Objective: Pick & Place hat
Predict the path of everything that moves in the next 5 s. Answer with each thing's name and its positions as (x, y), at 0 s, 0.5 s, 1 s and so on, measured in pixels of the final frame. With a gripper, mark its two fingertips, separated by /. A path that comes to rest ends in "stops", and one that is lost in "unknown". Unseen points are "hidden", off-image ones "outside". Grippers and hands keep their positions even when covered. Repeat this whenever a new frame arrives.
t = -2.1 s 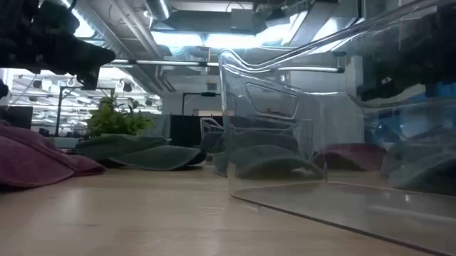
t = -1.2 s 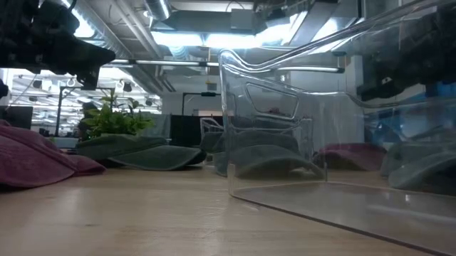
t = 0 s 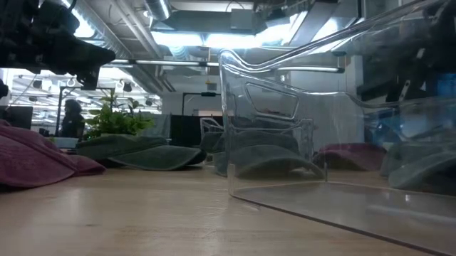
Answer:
robot's right gripper: (375, 42)/(373, 47) (379, 11)/(378, 16) outside outside (341, 8)/(339, 9) (344, 41)/(341, 42) (330, 55)/(328, 56) (324, 70)/(324, 70) (330, 86)/(332, 86) (339, 97)/(342, 97) (332, 112)/(341, 113)

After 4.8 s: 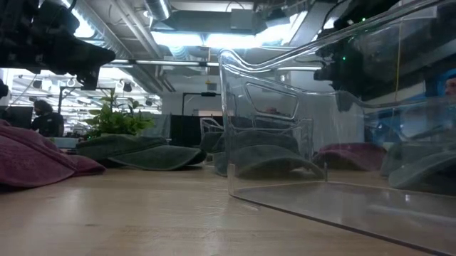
maroon baseball cap: (351, 156) (351, 156) (351, 156) (351, 156) (351, 156) (351, 156) (351, 156) (351, 156) (351, 154) (349, 148) (347, 138)
robot's right gripper: (340, 107)/(345, 107) (329, 125)/(341, 123) (343, 138)/(354, 135) (344, 147)/(355, 144) (345, 153)/(355, 151) (342, 157)/(354, 158) (347, 165)/(354, 165) (347, 161)/(349, 161) (346, 146)/(348, 146) (343, 129)/(345, 129) (342, 113)/(343, 113)

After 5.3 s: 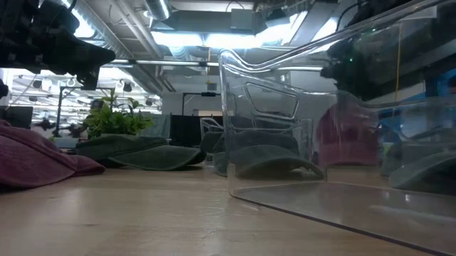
maroon baseball cap: (346, 132) (335, 108) (311, 82) (292, 64) (280, 57) (266, 62) (259, 83) (258, 107) (259, 116) (261, 123) (262, 128)
robot's right gripper: (340, 102)/(341, 102) (323, 72)/(325, 72) (304, 41)/(306, 42) (293, 25)/(294, 27) (280, 17)/(280, 19) (267, 22)/(268, 24) (256, 43)/(257, 45) (250, 62)/(251, 64) (249, 89)/(250, 90) (251, 103)/(253, 105) (254, 104)/(257, 107)

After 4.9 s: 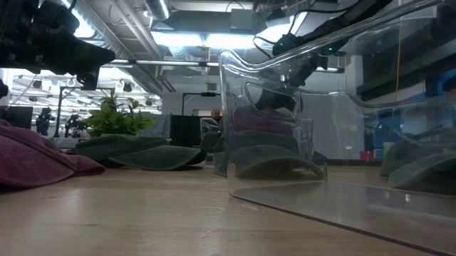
robot's right gripper: (255, 104)/(257, 106) (253, 102)/(259, 108) (250, 99)/(258, 105) (251, 79)/(257, 84) (253, 50)/(258, 58) (251, 18)/(253, 31) outside/(261, 3) outside outside outside outside

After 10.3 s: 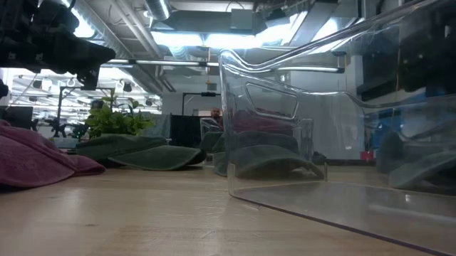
dark green baseball cap: (423, 159) (415, 144) (408, 130) (403, 110) (397, 79) (385, 51) (375, 33) (370, 18) (365, 8) (358, 5) (354, 4)
robot's right gripper: outside (444, 95)/(444, 98) (425, 60)/(425, 65) (409, 28)/(409, 34) outside/(396, 4) outside outside outside outside outside outside

